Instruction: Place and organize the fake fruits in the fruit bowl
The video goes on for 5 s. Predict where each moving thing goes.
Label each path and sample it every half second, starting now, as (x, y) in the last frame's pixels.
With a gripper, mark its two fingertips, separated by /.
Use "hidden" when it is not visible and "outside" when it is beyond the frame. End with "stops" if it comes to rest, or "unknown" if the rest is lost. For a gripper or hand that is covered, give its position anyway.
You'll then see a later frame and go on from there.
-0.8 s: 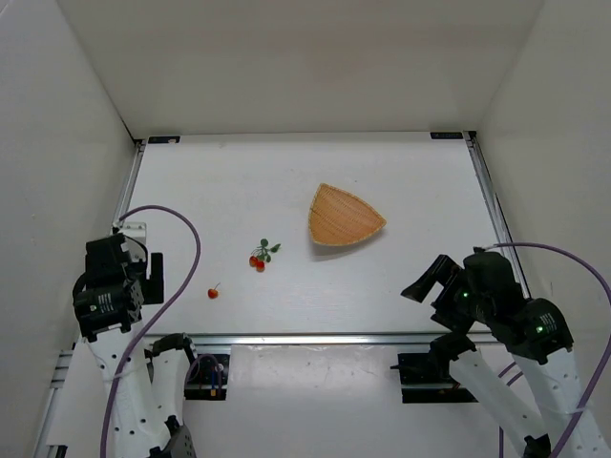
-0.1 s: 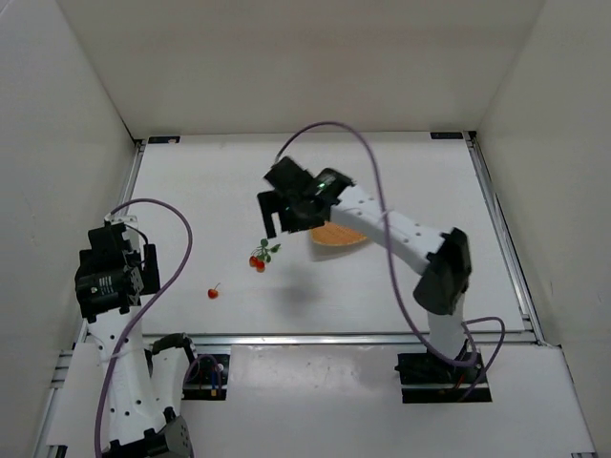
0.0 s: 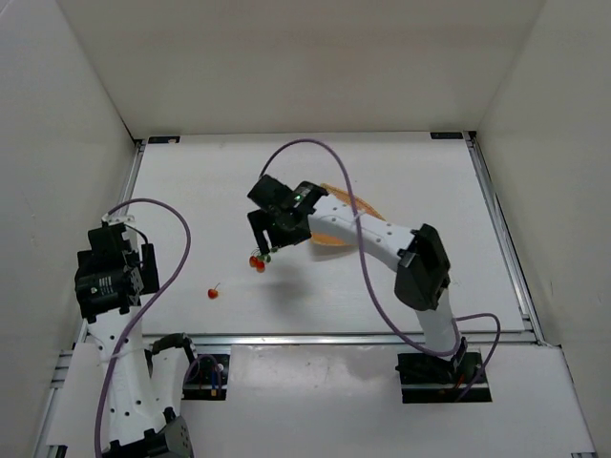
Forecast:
red berry cluster with green leaves: (264, 256) (264, 256) (264, 256) (263, 254) (322, 199) (344, 216) stops
single red cherry with stem: (213, 293) (213, 293) (213, 293) (213, 293) (213, 293) (213, 293) (213, 293) (213, 293) (212, 291) (220, 272) hidden
robot's left gripper: (99, 291)/(141, 284) (94, 282)/(134, 276) (95, 274)/(134, 269) (102, 266)/(140, 268) (206, 242)/(224, 267) (219, 268)/(232, 289) (207, 283)/(222, 304) (208, 284)/(220, 297) (208, 291)/(217, 299) (216, 275)/(223, 280) (302, 196)/(309, 202)
robot's right gripper: (267, 251)/(293, 241) (257, 269)/(278, 258) (251, 266)/(267, 259) (255, 263)/(262, 260) (313, 205)/(321, 205) (328, 219)/(352, 219) (332, 221)/(357, 221) (333, 221)/(357, 222) (334, 221)/(358, 221) (338, 219)/(362, 220) (395, 211)/(421, 222)

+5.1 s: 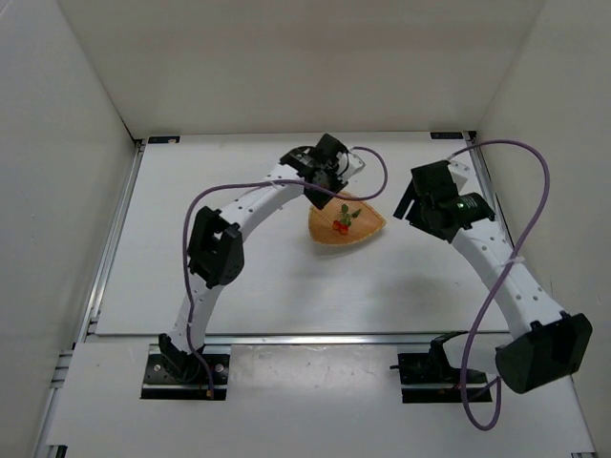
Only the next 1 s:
robot's left gripper: (317, 200)/(323, 207) (311, 186)/(331, 209) (112, 231)/(149, 232)
robot's right gripper: (404, 213)/(431, 226) (417, 224)/(451, 240) (408, 245)/(441, 260)

